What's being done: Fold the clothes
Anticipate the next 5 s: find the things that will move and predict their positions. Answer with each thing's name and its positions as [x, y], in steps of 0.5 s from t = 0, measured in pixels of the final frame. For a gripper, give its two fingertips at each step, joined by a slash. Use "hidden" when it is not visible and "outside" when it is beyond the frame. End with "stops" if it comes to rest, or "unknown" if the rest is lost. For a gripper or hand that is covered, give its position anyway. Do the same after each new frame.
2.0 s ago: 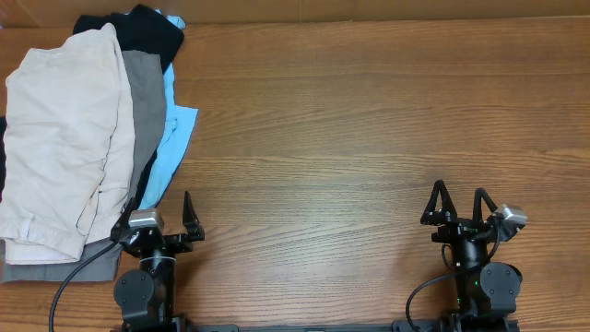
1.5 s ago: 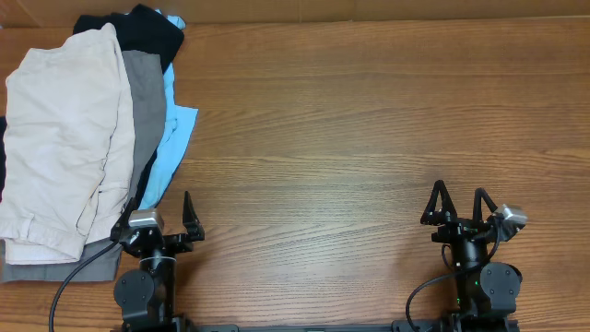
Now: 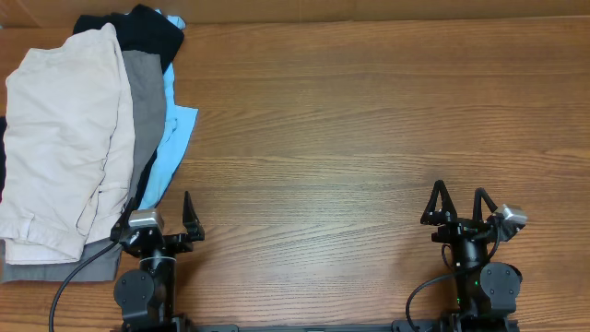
robot's left gripper: [137, 200]/[186, 194] [137, 200]/[186, 194] [137, 200]/[186, 194] [137, 200]/[186, 194] [136, 200]/[185, 194] [130, 191]/[183, 187] [114, 161]/[174, 160] [111, 84]/[167, 83] [92, 120]/[136, 118] [87, 161]/[114, 157] [100, 158]/[100, 158]
robot's right gripper: [439, 182]/[477, 190] [439, 182]/[477, 190] [439, 182]/[477, 190] [439, 182]/[477, 190] [439, 182]/[477, 190] [441, 178]/[482, 181] [458, 114]/[511, 116] [423, 49]/[472, 54] [406, 70]/[448, 76] [405, 78]/[448, 84] [406, 77]/[449, 83]

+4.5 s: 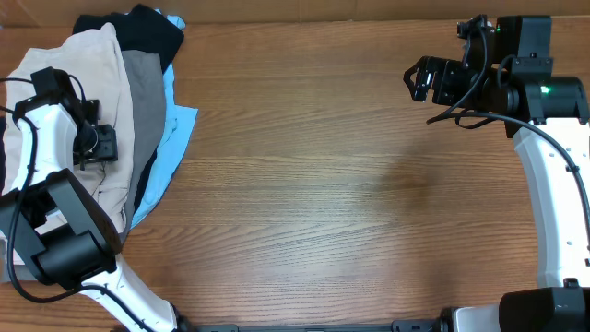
beige shorts: [66, 144] [66, 144] [66, 141] [185, 134] [304, 108] [304, 108] [304, 108] [304, 108] [304, 108] [300, 106] [302, 100]
robot's left gripper: [87, 161]/[114, 157] [100, 158]/[100, 158] [100, 141]/[100, 141] [243, 90]/[245, 90] [354, 90]/[365, 94] [354, 126]/[377, 150] [352, 167]/[372, 190] [348, 165]/[370, 188] [356, 165]/[372, 190] [350, 176]/[350, 176] [326, 88]/[326, 88]
robot's right gripper: [405, 78]/[448, 84] [406, 77]/[449, 83] [407, 77]/[450, 83] [419, 83]/[462, 93] [464, 101]/[506, 121] [455, 107]/[494, 127] [486, 107]/[520, 133] [485, 107]/[519, 133] [485, 106]/[519, 132] [485, 105]/[518, 131] [438, 97]/[468, 118]

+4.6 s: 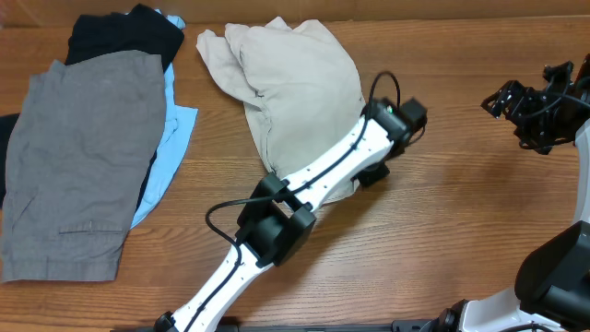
beige shorts: [299, 105] [302, 99] [302, 99] [305, 100] [319, 105] [357, 113] [387, 132] [376, 158] [363, 147] [360, 136] [360, 136]
robot's left gripper: [348, 170]/[348, 170] [318, 78]/[318, 78] [316, 77]/[316, 77] [315, 74]/[315, 74] [267, 23]/[268, 23] outside [211, 56]/[211, 56] [246, 85]/[246, 85] [258, 40]/[261, 40] [218, 18]/[260, 7] [199, 25]/[253, 26]
robot's right gripper: [482, 104]/[514, 129] [417, 101]/[448, 118] [362, 153]/[394, 163] [364, 160]/[373, 162] [421, 118]/[421, 119] [541, 79]/[542, 80] outside [517, 120]/[517, 121] [461, 65]/[463, 66] [444, 25]/[481, 42] [423, 73]/[464, 93]

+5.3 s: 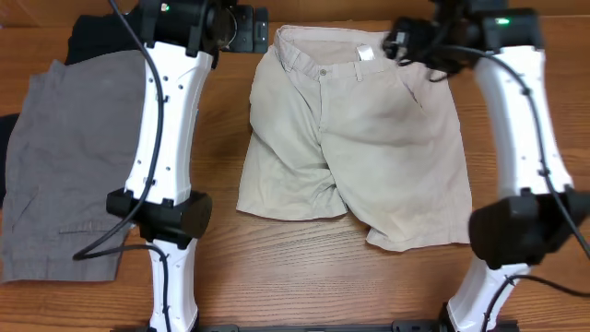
beige shorts: [360, 136] [360, 136] [360, 136] [360, 136] [353, 131] [348, 126] [347, 124] [347, 122] [350, 123] [391, 127] [401, 132]
robot's left gripper: [202, 36]/[255, 36] [157, 44]/[207, 35] [157, 44]/[207, 35] [157, 44]/[207, 34] [157, 43]/[207, 34] [157, 44]/[207, 35] [156, 42]/[207, 34] [157, 46]/[208, 40] [195, 45]/[242, 52] [245, 45]/[285, 57] [290, 40]/[324, 53]
robot's right gripper: [376, 46]/[418, 55] [327, 86]/[362, 84] [319, 87]/[342, 83] [330, 94]/[338, 93] [339, 63]/[340, 63] [347, 50]/[369, 51] [347, 61]/[389, 66] [354, 125]/[394, 135] [376, 136]/[412, 152] [430, 128]/[462, 152] [453, 114]/[489, 137]

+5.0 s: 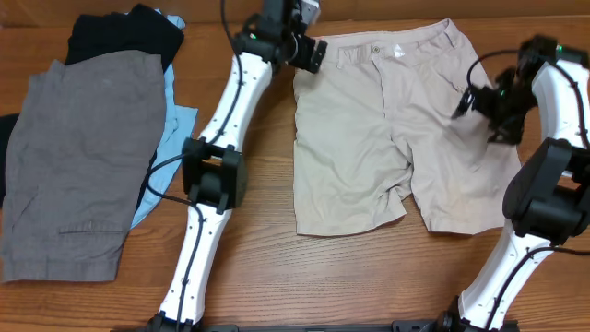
beige shorts: [401, 132] [388, 137] [374, 142] [333, 147] [321, 149] [321, 149] [322, 149] [347, 136] [370, 127] stops
robot's left gripper: [290, 40]/[324, 53] [299, 61]/[323, 68] [275, 92]/[276, 92] [213, 99]/[226, 97] [183, 82]/[227, 77] [92, 10]/outside [120, 20]/[178, 10] [174, 40]/[224, 35] [205, 47]/[253, 46] [197, 40]/[245, 42] [179, 41]/[234, 48]
robot's right gripper: [453, 114]/[489, 137] [442, 87]/[484, 106] [423, 89]/[464, 108] [374, 102]/[418, 116] [371, 108]/[413, 123] [349, 148]/[389, 158] [362, 154]/[400, 167] [410, 106]/[441, 124] [419, 75]/[452, 92] [446, 34]/[487, 55] [484, 18]/[535, 46]

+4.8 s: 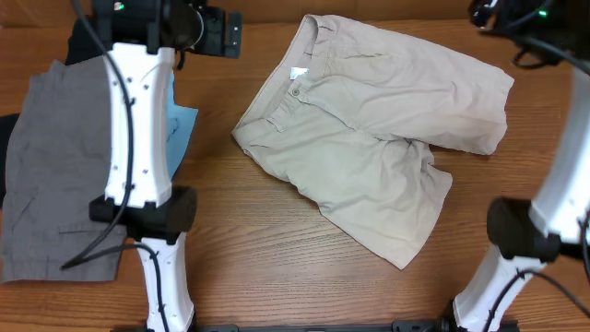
beige shorts: [372, 126] [372, 126] [372, 126] [372, 126] [372, 126] [372, 125] [342, 122] [336, 121] [336, 121] [344, 122] [351, 124]
robot's left gripper: [182, 37]/[235, 41] [210, 18]/[258, 35] [270, 49]/[302, 68] [280, 68]/[309, 83] [299, 85]/[315, 93] [296, 87]/[296, 87] [248, 72]/[255, 74] [218, 84]/[257, 91] [174, 26]/[227, 28] [159, 33]/[212, 33] [172, 47]/[222, 50]
robot's right gripper: [475, 7]/[524, 33] [468, 129]/[519, 157] [438, 185]/[484, 212] [440, 183]/[487, 211] [440, 180]/[487, 207] [440, 178]/[486, 205] [436, 173]/[482, 200] [407, 151]/[449, 171] [393, 166]/[424, 180] [416, 190]/[416, 191] [427, 175]/[458, 198]

